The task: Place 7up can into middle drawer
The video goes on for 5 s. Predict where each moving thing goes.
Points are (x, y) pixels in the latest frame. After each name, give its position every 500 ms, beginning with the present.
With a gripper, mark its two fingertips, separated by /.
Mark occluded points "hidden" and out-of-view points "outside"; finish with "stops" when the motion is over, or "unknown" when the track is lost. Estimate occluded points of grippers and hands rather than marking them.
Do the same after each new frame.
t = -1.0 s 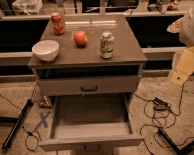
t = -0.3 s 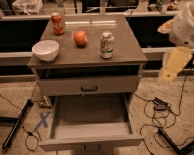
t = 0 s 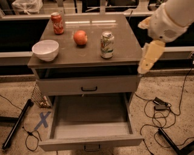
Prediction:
white and green 7up can: (107, 45) (107, 45) (107, 45) (107, 45) (107, 45) (107, 45) (108, 43) (110, 42) (118, 45) (123, 61) (122, 71)
robot gripper: (141, 72)/(139, 26) (132, 62)/(131, 20) (125, 56)/(131, 18) (118, 52)/(131, 20) (108, 51)/(124, 26) (104, 50)/(119, 30) (101, 41)/(111, 32) (104, 41)/(113, 32) (112, 45)/(121, 32) (117, 61)/(125, 47) (116, 72)/(123, 58)

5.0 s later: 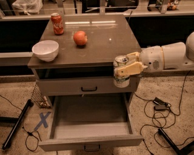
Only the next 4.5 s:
white and green 7up can: (122, 71) (117, 80) (109, 97) (110, 100) (113, 105) (111, 110) (107, 117) (104, 122) (103, 125) (102, 126)
robot gripper: (116, 72)/(123, 58) (111, 81)/(119, 67) (105, 100)/(112, 87) (106, 102)/(112, 90) (108, 107)/(112, 94) (106, 113)/(110, 100) (103, 120)/(105, 108) (100, 126)/(102, 114) (99, 129)/(101, 117) (99, 130)/(100, 115)

